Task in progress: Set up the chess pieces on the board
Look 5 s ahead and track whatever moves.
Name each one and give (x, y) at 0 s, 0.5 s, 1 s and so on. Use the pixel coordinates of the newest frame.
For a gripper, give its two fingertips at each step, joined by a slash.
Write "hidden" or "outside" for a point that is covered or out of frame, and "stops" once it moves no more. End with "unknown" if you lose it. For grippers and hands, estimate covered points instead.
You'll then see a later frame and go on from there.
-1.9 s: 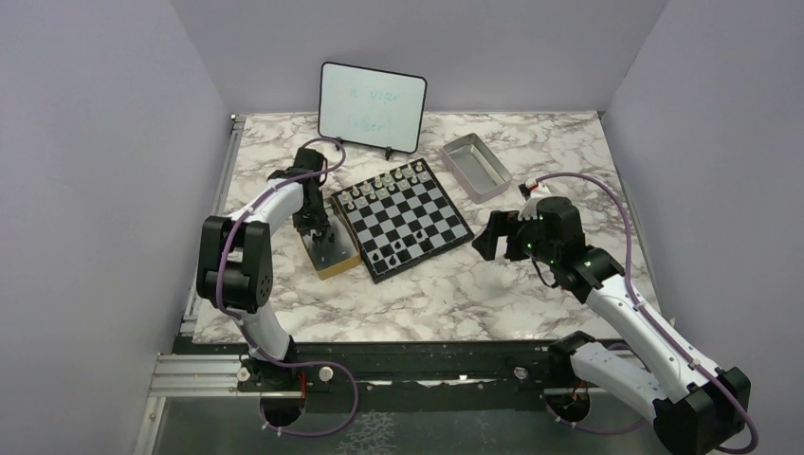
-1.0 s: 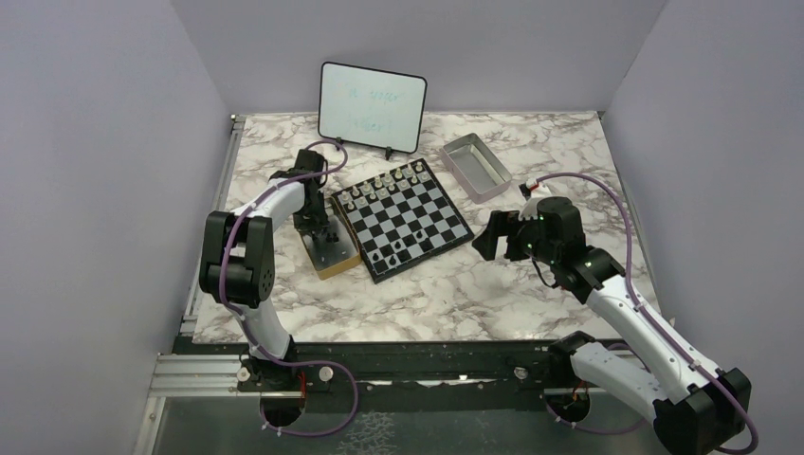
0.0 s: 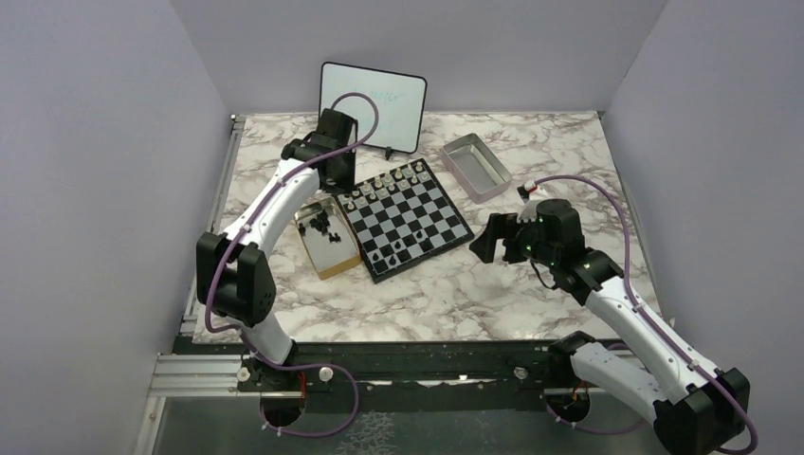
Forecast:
robot's left gripper: (346, 191)/(347, 191) (392, 199)/(393, 199) (422, 211)/(423, 212) (429, 220)/(429, 220) (430, 225)/(430, 225) (431, 227)/(432, 228) (430, 228)/(433, 229) (430, 225)/(436, 227) (421, 208)/(428, 210) (363, 211)/(370, 212) (315, 218)/(322, 218)

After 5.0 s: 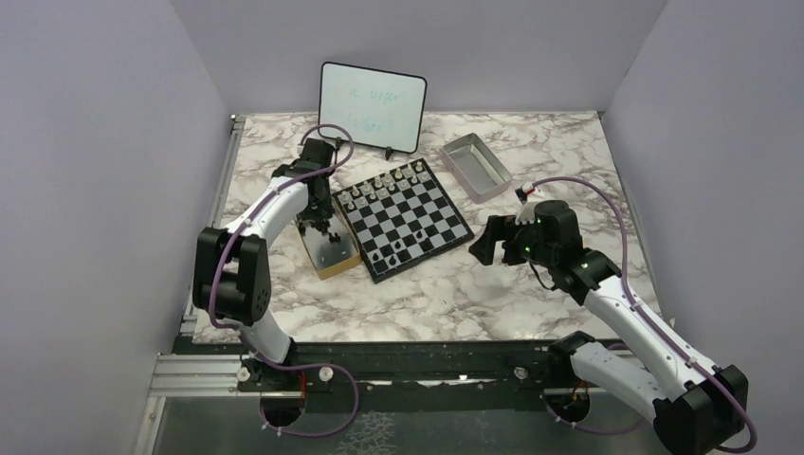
robot's left gripper: (316, 218)/(323, 218) (317, 222)/(324, 221) (320, 228)/(327, 227) (322, 227)/(327, 227) (331, 217)/(336, 217) (381, 223)/(385, 225) (402, 232)/(406, 235) (409, 239)/(412, 242) (410, 239)/(413, 243) (404, 237)/(411, 244) (389, 230)/(411, 246)
robot's right gripper: (471, 247)/(501, 244) (471, 247)/(501, 244) (471, 247)/(501, 244) (471, 247)/(501, 244) (463, 247)/(490, 245) (440, 217)/(452, 218) (420, 217)/(428, 219) (405, 222)/(411, 225) (407, 225)/(409, 226) (410, 229)/(411, 229) (418, 215)/(420, 216)

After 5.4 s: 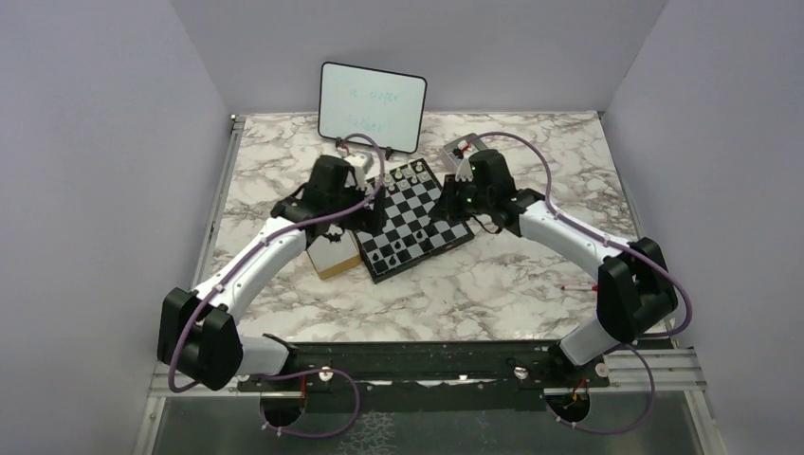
robot's left gripper: (353, 214)/(386, 222) (303, 217)/(332, 204) (303, 218)/(332, 204) (304, 222)/(333, 209) stops
robot's right gripper: (429, 214)/(432, 214) (414, 223)/(417, 221) (409, 234)/(411, 232) (411, 240)/(414, 239) stops

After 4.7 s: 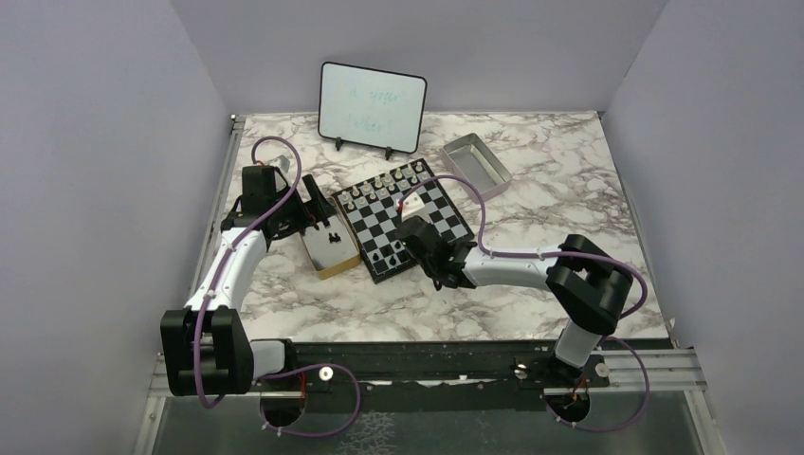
robot's left gripper: (306, 223)/(334, 210) (301, 226)/(331, 213) (300, 225)/(328, 215) (318, 217)/(331, 215) (327, 231)/(338, 229) (324, 235)/(333, 233) (322, 237)/(332, 236) (324, 239)/(332, 237) (327, 238)/(331, 237) (331, 219)/(335, 219) (381, 225)/(385, 227)
robot's right gripper: (411, 240)/(415, 238) (410, 242)/(419, 238) (407, 234)/(425, 226) (412, 241)/(436, 231) (415, 241)/(439, 231) (416, 242)/(440, 231) (417, 242)/(441, 231) (418, 243)/(441, 232) (418, 246)/(442, 235) (421, 236)/(442, 231) (423, 217)/(432, 218)

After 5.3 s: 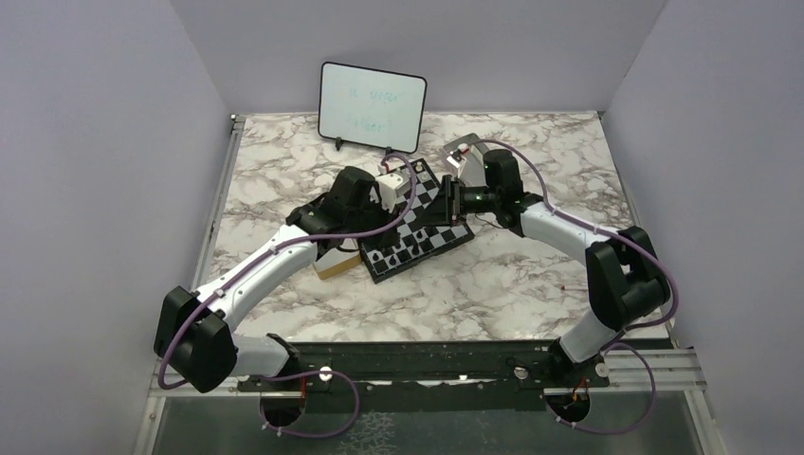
black chess piece: hidden hidden hidden hidden hidden (431, 216) (447, 207) hidden hidden (442, 227) (442, 227)
robot's left gripper: (395, 237)/(398, 240) (398, 243)/(401, 245) (398, 244)/(401, 246) (399, 244)/(402, 246) (390, 237)/(404, 247) (380, 232)/(399, 244) (363, 219)/(384, 231) (345, 210)/(370, 220) stops
robot's right gripper: (415, 221)/(420, 223) (407, 230)/(410, 233) (400, 240)/(402, 242) (398, 240)/(399, 242) (400, 241)/(401, 242) (427, 211)/(429, 211) (445, 211)/(447, 211) (442, 219)/(444, 219) stops

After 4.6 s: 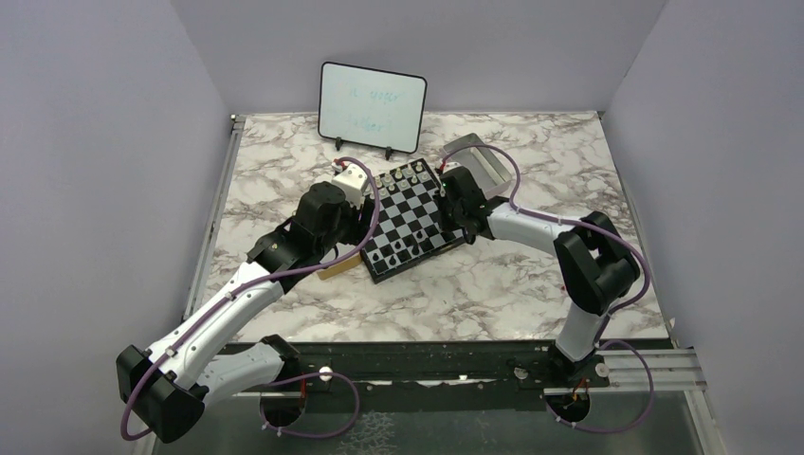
robot's left gripper: (344, 210)/(368, 220) (344, 210)/(368, 220) (341, 210)/(366, 220) (319, 210)/(343, 211) (307, 229)/(326, 225) (313, 233)/(326, 230) (320, 219)/(331, 217) (323, 216)/(333, 215) (328, 223)/(336, 221) (325, 226)/(336, 224) (325, 229)/(333, 228)
robot's right gripper: (440, 222)/(443, 221) (437, 223)/(443, 221) (436, 224)/(448, 221) (433, 208)/(462, 201) (440, 219)/(472, 210) stops

